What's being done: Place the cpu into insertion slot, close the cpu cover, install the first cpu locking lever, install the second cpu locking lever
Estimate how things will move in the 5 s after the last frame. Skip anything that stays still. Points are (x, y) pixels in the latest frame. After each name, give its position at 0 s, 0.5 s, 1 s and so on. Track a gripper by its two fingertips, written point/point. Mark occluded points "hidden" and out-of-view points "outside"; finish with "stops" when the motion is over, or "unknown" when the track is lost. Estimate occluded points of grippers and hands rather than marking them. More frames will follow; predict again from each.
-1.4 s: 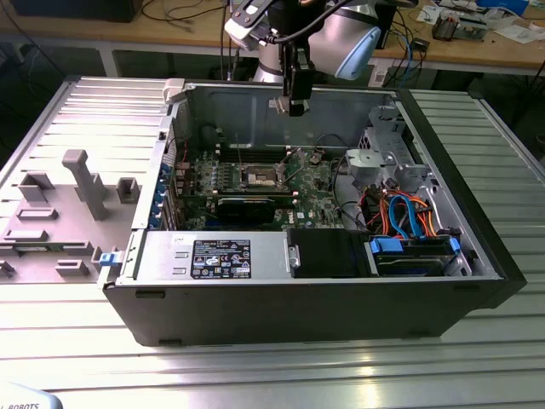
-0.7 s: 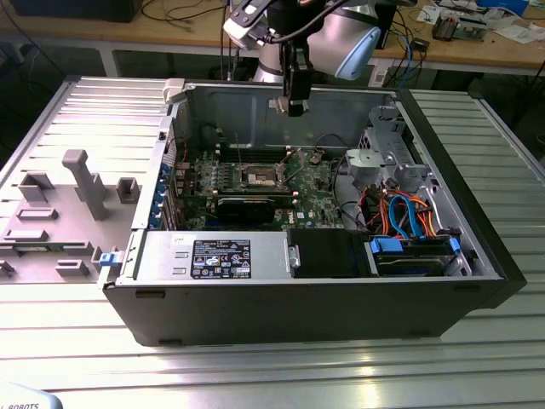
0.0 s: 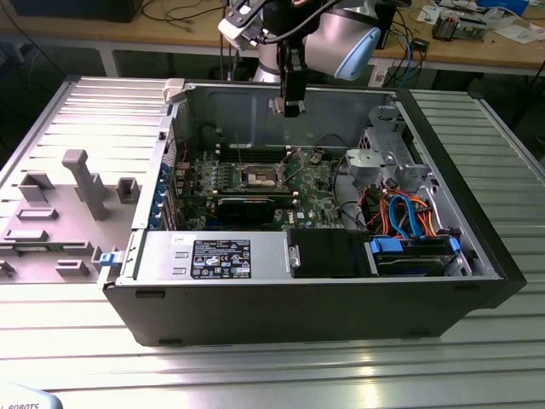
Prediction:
gripper: (290, 127)/(286, 110) (289, 131)/(286, 114) (288, 133)/(285, 116) (288, 133)/(285, 116) (288, 136)/(285, 118) (288, 137)/(285, 119) stops

